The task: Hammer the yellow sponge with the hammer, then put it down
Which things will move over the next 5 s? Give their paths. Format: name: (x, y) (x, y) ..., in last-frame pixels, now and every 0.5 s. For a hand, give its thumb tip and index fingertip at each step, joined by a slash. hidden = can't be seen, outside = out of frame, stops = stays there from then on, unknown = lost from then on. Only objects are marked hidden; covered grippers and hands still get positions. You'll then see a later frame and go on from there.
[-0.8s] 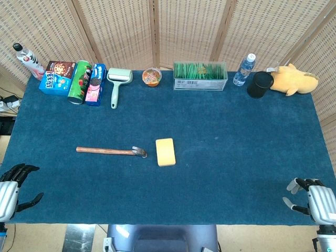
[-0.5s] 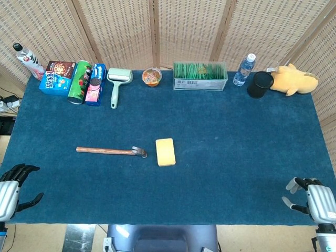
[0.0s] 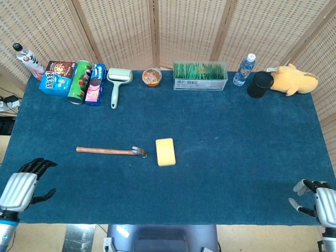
claw hammer with wooden handle: (112, 152) (112, 152) (112, 152) (111, 152) (105, 151) (100, 144) (103, 141) (115, 142) (128, 145) (132, 145) (133, 142)
left robot hand: (55, 190)/(57, 164) (89, 174)/(95, 153) (119, 161)/(128, 145) (129, 159)/(135, 145) (123, 156)/(127, 144) (123, 147)/(128, 138) (127, 145)/(134, 136) (139, 147)/(145, 139) (151, 152)/(156, 144) (156, 151)/(160, 143) (156, 145)/(160, 136)
right robot hand: (289, 199)/(293, 190) (299, 202)/(305, 193) (308, 204)/(314, 196) (311, 206)/(319, 198) (311, 206)/(319, 199) (309, 206)/(316, 198) (308, 206)/(315, 199) (311, 208)/(318, 200) (316, 208)/(323, 201) (318, 210)/(326, 202) (315, 209)/(322, 201)

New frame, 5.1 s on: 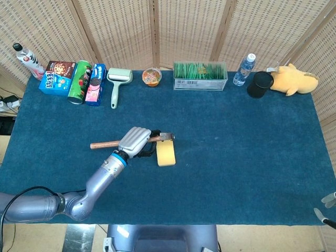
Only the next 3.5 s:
claw hammer with wooden handle: (133, 141) (129, 138) (130, 149) (130, 147) (105, 149) (85, 151) (89, 162) (89, 162)
left robot hand: (155, 144)/(160, 134) (149, 139)/(154, 129) (151, 153)/(157, 143) (152, 150)/(158, 141) (129, 149)/(134, 140) (108, 151)/(113, 138) (104, 165)/(108, 131) (79, 172)/(77, 137)
right robot hand: (314, 208)/(321, 201) (314, 207)/(321, 200) (320, 210)/(328, 203) (319, 210)/(327, 203) (311, 207)/(318, 200) (305, 205)/(311, 197) (303, 204)/(309, 196) (296, 200)/(301, 191)

